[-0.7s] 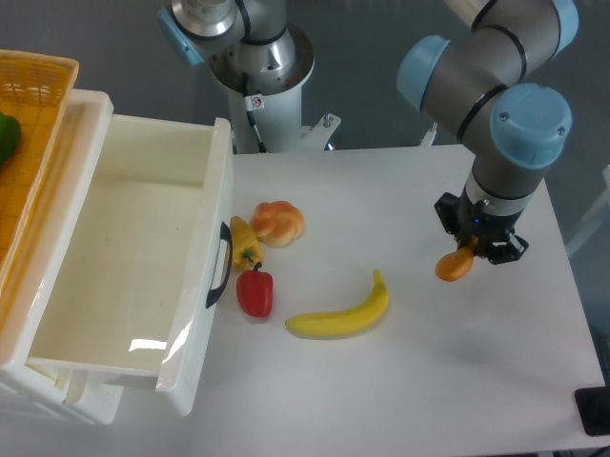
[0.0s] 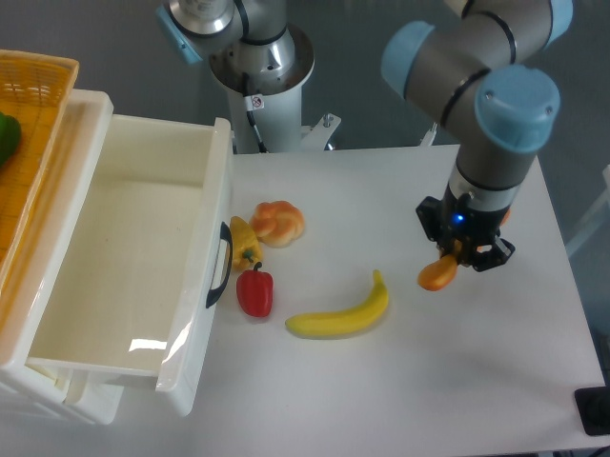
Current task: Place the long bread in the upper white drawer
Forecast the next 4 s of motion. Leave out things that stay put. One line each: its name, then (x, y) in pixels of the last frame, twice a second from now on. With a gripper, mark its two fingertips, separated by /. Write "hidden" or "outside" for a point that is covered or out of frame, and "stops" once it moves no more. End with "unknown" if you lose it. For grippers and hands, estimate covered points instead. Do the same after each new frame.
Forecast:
long orange bread: (465, 248) (388, 214) (310, 180) (222, 151) (164, 162) (151, 217) (167, 275) (179, 288) (177, 288)
gripper: (456, 265)/(455, 265) (384, 232)/(383, 231) (308, 191)/(307, 190) (218, 155)/(217, 155) (156, 160)/(154, 159) (144, 208)/(129, 203) (175, 223)/(108, 200) (194, 229)/(127, 206) (339, 237)/(271, 220)

